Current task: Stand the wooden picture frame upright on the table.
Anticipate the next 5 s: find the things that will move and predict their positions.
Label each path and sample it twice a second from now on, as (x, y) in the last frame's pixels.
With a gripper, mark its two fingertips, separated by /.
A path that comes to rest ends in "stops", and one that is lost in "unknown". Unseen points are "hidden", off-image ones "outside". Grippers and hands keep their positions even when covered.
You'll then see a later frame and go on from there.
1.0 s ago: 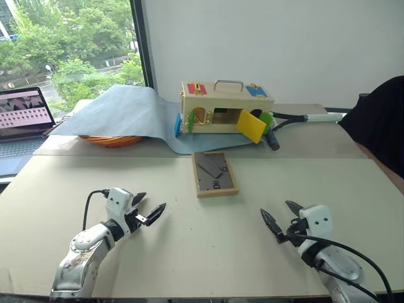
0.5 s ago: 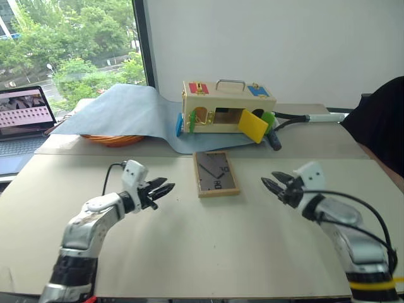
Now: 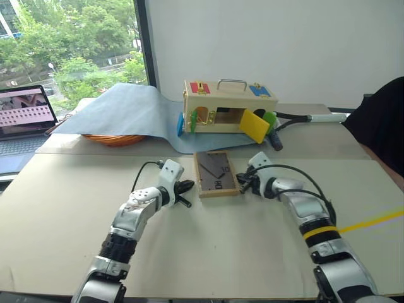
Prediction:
wooden picture frame: (215, 174) (200, 189) (194, 194) (195, 197) (194, 204) (189, 214) (188, 216) (198, 216) (197, 215) (186, 193) (196, 200)
left gripper: (194, 183)/(191, 181) (176, 207)/(173, 205) (165, 219)/(162, 218) (172, 194)/(170, 192) (170, 198)/(167, 197) (153, 208)/(150, 208) (161, 215)/(154, 222) (184, 223)/(174, 234) (193, 230)/(184, 235) (182, 206)/(177, 210) (190, 217)/(185, 220)
right gripper: (236, 177)/(238, 174) (223, 207)/(225, 205) (224, 216)/(227, 214) (226, 189)/(228, 186) (221, 193)/(223, 190) (231, 200)/(234, 198) (228, 219)/(230, 217) (220, 221)/(222, 218) (218, 220)/(220, 216) (233, 202)/(236, 195) (195, 201)/(202, 184)

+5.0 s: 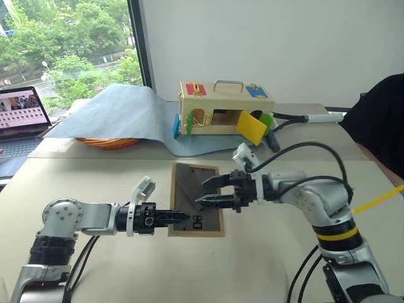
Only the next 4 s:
wooden picture frame: (196, 200) (193, 203) (186, 193) (189, 191) (192, 189) (198, 178) (203, 172) (199, 179) (203, 179)
left gripper: (190, 217)/(185, 220) (186, 220)/(181, 223) (177, 206)/(173, 210) (173, 201)/(169, 206) (169, 196)/(165, 203) (154, 191)/(152, 190) (151, 200)/(145, 191) (155, 211)/(146, 199) (151, 225)/(139, 209)
right gripper: (195, 201)/(202, 184) (203, 203)/(205, 177) (235, 182)/(243, 151) (223, 183)/(225, 161) (211, 184)/(208, 171) (211, 185)/(211, 177) (206, 191)/(210, 190) (202, 205)/(210, 199) (238, 227)/(244, 213)

